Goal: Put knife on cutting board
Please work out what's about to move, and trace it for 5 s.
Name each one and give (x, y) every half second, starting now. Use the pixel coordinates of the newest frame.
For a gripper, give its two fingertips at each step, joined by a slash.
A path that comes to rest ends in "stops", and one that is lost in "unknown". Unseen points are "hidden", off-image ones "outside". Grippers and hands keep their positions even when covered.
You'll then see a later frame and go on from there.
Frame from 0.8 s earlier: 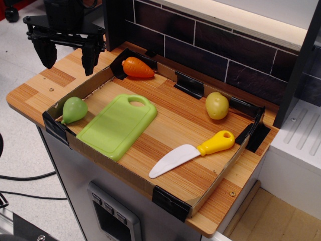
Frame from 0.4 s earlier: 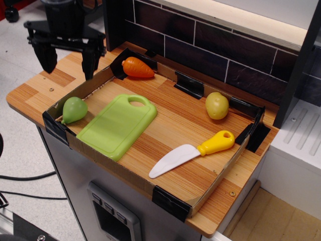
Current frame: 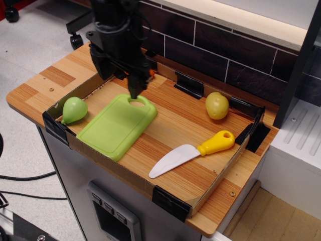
toy knife with yellow handle: (194, 152) (194, 152) (194, 152) (194, 152) (191, 149) (188, 154) (162, 134) (132, 114) (125, 115) stops
black robot gripper: (104, 79)/(134, 98) (135, 96)/(165, 116) (166, 112)/(195, 134) (193, 131)/(221, 155) (201, 135)/(222, 153) (202, 142)/(220, 155) (177, 122)/(193, 134) (145, 100)/(162, 111) (136, 99)/(155, 110) (130, 92)/(157, 101) (132, 64)/(162, 72)

